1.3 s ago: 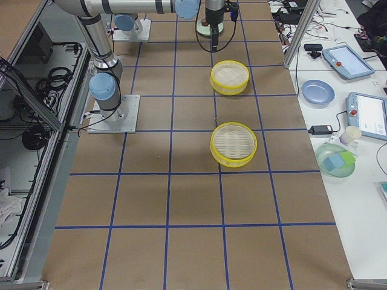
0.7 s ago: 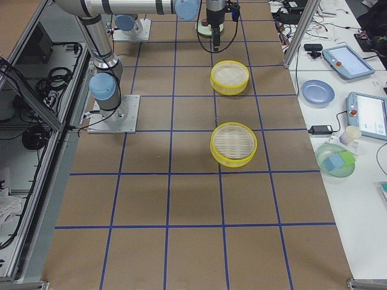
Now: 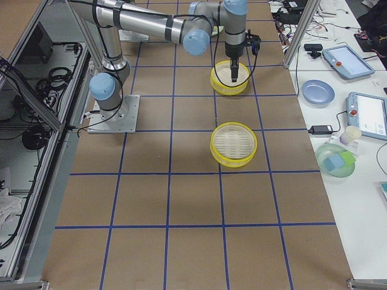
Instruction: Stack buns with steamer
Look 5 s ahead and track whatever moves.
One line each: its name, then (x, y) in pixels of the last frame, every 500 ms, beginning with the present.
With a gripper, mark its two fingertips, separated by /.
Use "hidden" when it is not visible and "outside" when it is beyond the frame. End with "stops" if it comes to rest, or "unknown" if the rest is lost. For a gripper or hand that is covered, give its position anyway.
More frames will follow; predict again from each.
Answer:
yellow steamer basket: (233, 144) (233, 144) (233, 144) (233, 144) (233, 144) (233, 144) (233, 144) (231, 142) (233, 138) (234, 117) (234, 95)
pale yellow bun: hidden hidden hidden (212, 27) (214, 26) (223, 25) (230, 33) (230, 49) (225, 60) hidden hidden
robot's left gripper: outside (219, 5)/(220, 11) (220, 19)/(220, 25) (217, 24)/(218, 30) (218, 28)/(218, 29) (228, 24)/(228, 25) (238, 31)/(239, 31) (235, 51)/(235, 51) (230, 62)/(231, 62) (229, 62)/(234, 62) (233, 51)/(241, 51)
robot's right gripper: (235, 70)/(235, 83) (240, 118)/(242, 134) (240, 145)/(244, 161) (238, 152)/(242, 169) (237, 157)/(240, 167) (237, 160)/(239, 165) (237, 161)/(238, 164) (238, 161)/(238, 162) (241, 154)/(241, 156) (243, 134)/(244, 136) (243, 113)/(243, 114)

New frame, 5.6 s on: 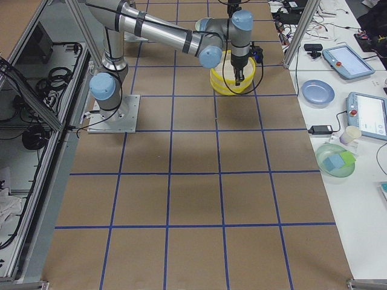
yellow steamer basket: (233, 69) (229, 62) (230, 66) (231, 68) stops
brown bun: hidden hidden hidden hidden (206, 22) (208, 22) (209, 23) hidden hidden (230, 45) (230, 50)
robot's left gripper: (231, 23)/(236, 26) (220, 11)/(221, 17) (211, 16)/(208, 22) (210, 20)/(206, 25) (210, 22)/(206, 27) (208, 25)/(207, 26) (217, 26)/(217, 26) (227, 25)/(227, 26) (235, 32)/(236, 32) (234, 45)/(235, 44) (230, 55)/(233, 54)
robot's right gripper: (237, 83)/(237, 84) (232, 73)/(232, 74) (232, 78)/(232, 79) (232, 80)/(233, 81) (234, 80)/(234, 81) (234, 81)/(234, 82) (233, 79)/(234, 83) (236, 62)/(238, 72) (218, 41)/(219, 53) (209, 34)/(209, 47) (208, 35)/(209, 47)

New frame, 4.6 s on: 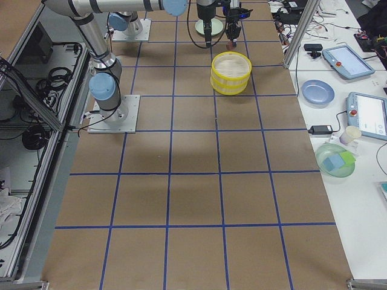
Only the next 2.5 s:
brown bun: (230, 45) (229, 51) (228, 57) stops
robot's left gripper: (233, 48)/(234, 48) (229, 54)/(234, 54) (230, 44)/(238, 43) (230, 19)/(234, 22) outside outside

